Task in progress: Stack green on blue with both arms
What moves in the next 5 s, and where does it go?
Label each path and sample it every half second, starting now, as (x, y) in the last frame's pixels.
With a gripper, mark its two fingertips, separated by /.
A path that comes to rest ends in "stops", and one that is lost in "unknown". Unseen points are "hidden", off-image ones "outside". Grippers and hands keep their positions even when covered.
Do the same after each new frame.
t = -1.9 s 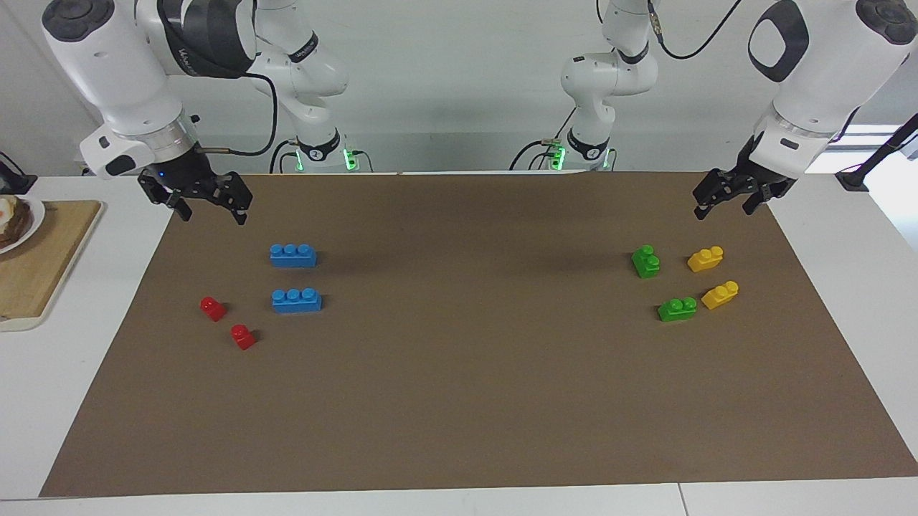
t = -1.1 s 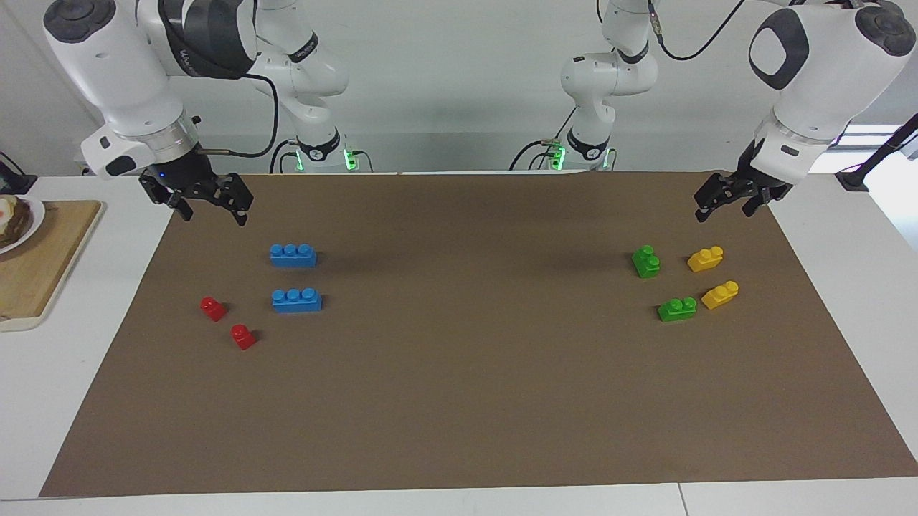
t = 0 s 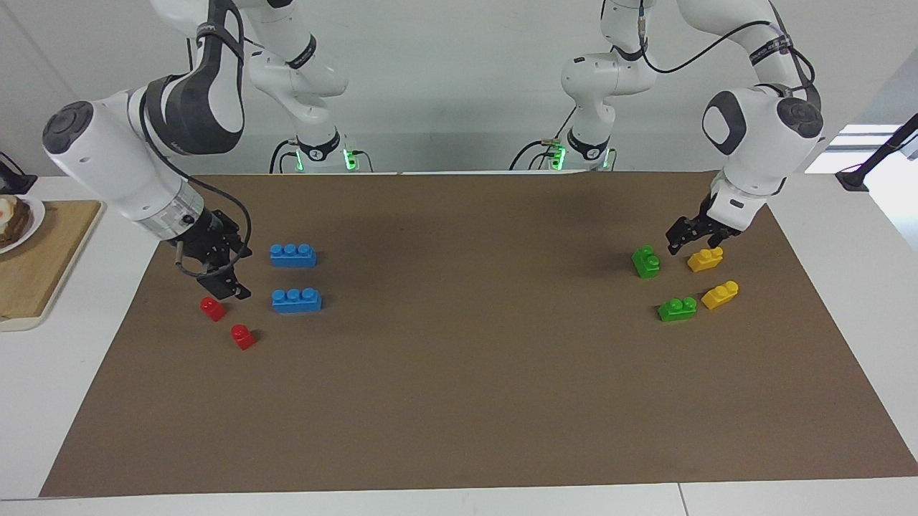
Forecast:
long blue brick: (297, 300) (297, 300) (297, 300) (297, 300) (297, 300) (297, 300) (298, 304) (302, 310) (344, 314) (444, 300) (482, 301)
small green brick: (647, 262) (647, 262) (647, 262) (647, 262) (647, 262) (646, 263) (668, 249) (679, 239) (680, 235) (674, 233) (664, 235)
robot's left gripper: (674, 252)/(710, 246) (652, 256)/(688, 252) (637, 263)/(669, 259) (632, 264)/(663, 260) (629, 263)/(659, 260) (635, 264)/(649, 262) (657, 255)/(670, 252) (668, 237)/(680, 231) (674, 237)/(684, 230) (668, 239)/(675, 229) (663, 241)/(667, 229)
robot's right gripper: (247, 258)/(246, 296) (259, 276)/(257, 313) (274, 283)/(273, 318) (282, 286)/(285, 320) (287, 292)/(289, 325) (281, 292)/(280, 326) (283, 300)/(281, 322) (284, 308)/(283, 320) (329, 317)/(328, 330) (439, 297)/(439, 310) (464, 301)/(464, 314)

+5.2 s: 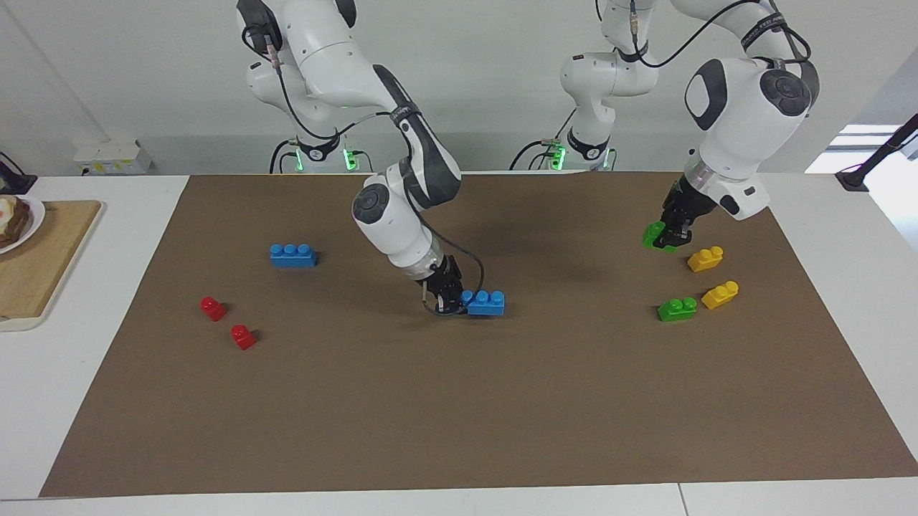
small green brick: (660, 236) (623, 242) (579, 253) (536, 264) (508, 278) (493, 288) (491, 290) (491, 292) stops
robot's left gripper: (660, 245)/(661, 232) (625, 251)/(620, 238) (571, 261)/(565, 248) (530, 273)/(525, 260) (509, 291)/(505, 278) (490, 297)/(487, 284) (487, 299)/(487, 286) (488, 301)/(487, 288) stops

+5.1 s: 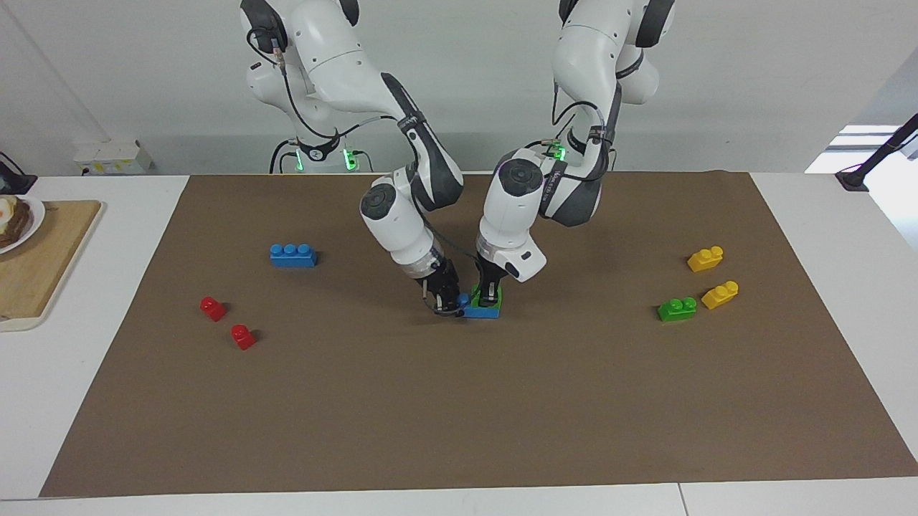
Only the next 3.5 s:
robot's left gripper: (483, 306)/(483, 293) (491, 312)/(491, 278) (572, 279)/(564, 242) (702, 241)/(699, 207) (729, 224)/(753, 204) (708, 222)/(742, 207) (694, 202)/(736, 195) (685, 203)/(729, 198)
robot's right gripper: (461, 304)/(461, 316) (450, 297)/(446, 328) (436, 307)/(430, 340) (379, 324)/(397, 348) (293, 325)/(333, 335) (250, 303)/(296, 306) (230, 257)/(279, 261) (205, 231)/(254, 237)

